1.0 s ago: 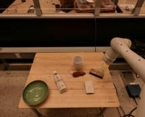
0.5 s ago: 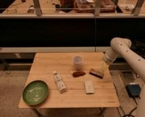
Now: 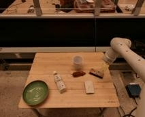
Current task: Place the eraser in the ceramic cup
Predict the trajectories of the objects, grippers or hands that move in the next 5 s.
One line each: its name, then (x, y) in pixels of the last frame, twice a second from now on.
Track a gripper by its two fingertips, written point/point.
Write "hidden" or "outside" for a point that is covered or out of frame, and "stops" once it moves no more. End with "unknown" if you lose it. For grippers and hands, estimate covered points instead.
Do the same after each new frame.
dark rectangular eraser: (97, 73) (97, 73) (97, 73) (97, 73) (97, 73) (97, 73) (97, 73) (97, 73) (97, 73) (96, 72) (96, 69)
robot's right gripper: (101, 71)/(101, 60) (101, 71)/(101, 60) (99, 72)/(100, 61) (99, 73)/(99, 62) (98, 74)/(98, 63) (97, 75)/(98, 63) (97, 75)/(97, 64) (97, 76)/(96, 65) (96, 76)/(96, 66) (96, 75)/(95, 68) (96, 70)/(96, 66)

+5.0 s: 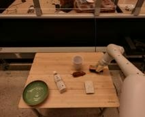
dark rectangular eraser: (96, 69) (95, 65) (93, 61) (92, 58) (91, 56) (88, 54) (86, 52) (85, 52) (85, 52) (83, 52) (78, 54)
robot's right gripper: (96, 70)/(96, 66) (95, 66)/(95, 62) (93, 61)/(93, 57) (93, 59)/(93, 57) (90, 54)/(90, 53) (89, 52)/(89, 51) (87, 51)/(87, 50) (86, 50)/(86, 49) (85, 50)/(85, 49) (84, 50)/(84, 49) (78, 51)/(78, 50)

